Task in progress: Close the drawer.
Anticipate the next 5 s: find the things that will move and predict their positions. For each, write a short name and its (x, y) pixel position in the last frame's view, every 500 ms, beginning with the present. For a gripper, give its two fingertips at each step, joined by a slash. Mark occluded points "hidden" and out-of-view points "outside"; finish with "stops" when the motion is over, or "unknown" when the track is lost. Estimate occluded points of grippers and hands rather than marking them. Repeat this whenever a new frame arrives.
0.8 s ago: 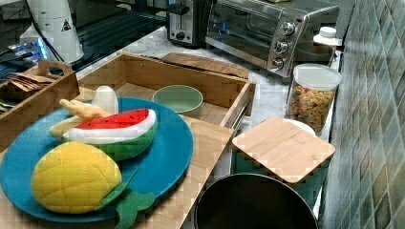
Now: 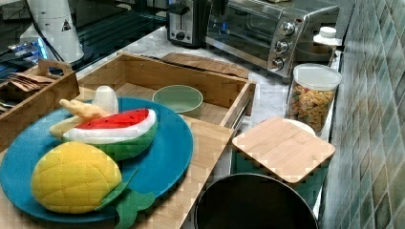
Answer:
wooden drawer with black handle: (168, 97) (168, 97) (168, 97) (168, 97) (168, 97) (167, 97) (165, 99) (164, 100) (152, 112) (136, 128) hidden
robot gripper: outside outside outside outside outside (197, 70)/(201, 71) (194, 72)/(198, 72) (190, 73)/(194, 74) (179, 85)/(183, 85) (161, 103)/(165, 104) (155, 107)/(159, 108)

